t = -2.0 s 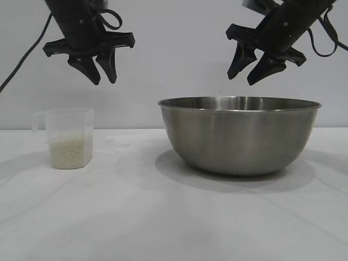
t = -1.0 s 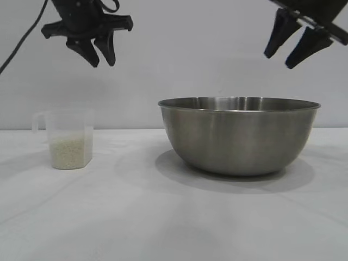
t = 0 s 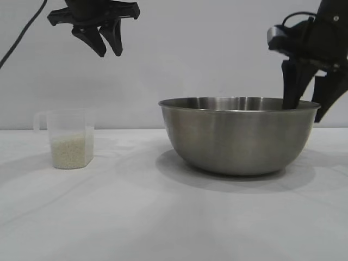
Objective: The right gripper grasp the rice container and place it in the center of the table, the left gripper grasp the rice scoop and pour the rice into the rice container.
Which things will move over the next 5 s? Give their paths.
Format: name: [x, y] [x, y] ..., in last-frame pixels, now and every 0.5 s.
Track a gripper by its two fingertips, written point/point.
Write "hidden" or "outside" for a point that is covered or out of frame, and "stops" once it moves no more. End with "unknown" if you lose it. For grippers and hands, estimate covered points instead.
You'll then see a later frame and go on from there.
stainless steel bowl: [239, 135] [229, 137] [211, 140] [192, 143] stops
left gripper: [102, 57]/[119, 55] [102, 55]/[118, 54] [102, 53]/[118, 52] [101, 50]/[118, 49] [93, 49]/[110, 48] [78, 51]/[97, 49] [64, 53]/[84, 51] [27, 51]/[49, 48] [4, 71]/[18, 64] [8, 103]/[17, 129] [11, 116]/[27, 136]
right gripper: [288, 114]/[316, 121] [294, 113]/[309, 117] [280, 93]/[300, 96] [266, 73]/[292, 75] [319, 29]/[347, 32] outside outside outside outside outside outside

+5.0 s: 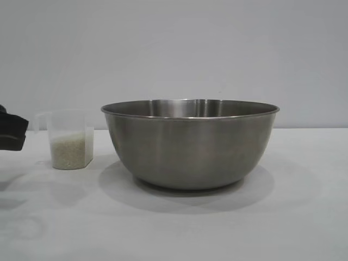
clear plastic measuring cup: [68, 139] [68, 139] [68, 139] [77, 138] [88, 137] [91, 104] [111, 68] [130, 61] [140, 69] [145, 73] [145, 80]
left gripper: [10, 115]/[26, 136] [31, 122]/[48, 138] [46, 123]/[62, 134] [63, 121]/[79, 125] [75, 115]/[87, 131] [87, 79]/[90, 104] [111, 40]/[102, 47] [140, 24]/[140, 30] [159, 33]/[159, 40] [171, 40]/[169, 48] [176, 49]/[173, 56]

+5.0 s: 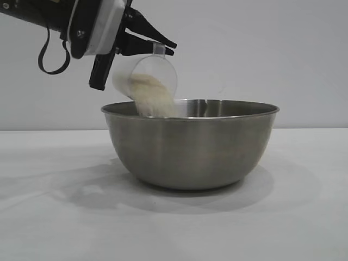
clear plastic measuring cup: [146, 78] [146, 85] [157, 74] [162, 56] [105, 60] [57, 104] [52, 133] [62, 141] stops
left gripper: [176, 46]/[173, 53] [178, 54]/[175, 62] [187, 41]/[184, 49] [182, 25]/[179, 33] [104, 37]/[104, 43] [48, 83]/[52, 88] [46, 108]/[50, 114] [33, 130]/[40, 140] [6, 84]/[16, 98] outside outside

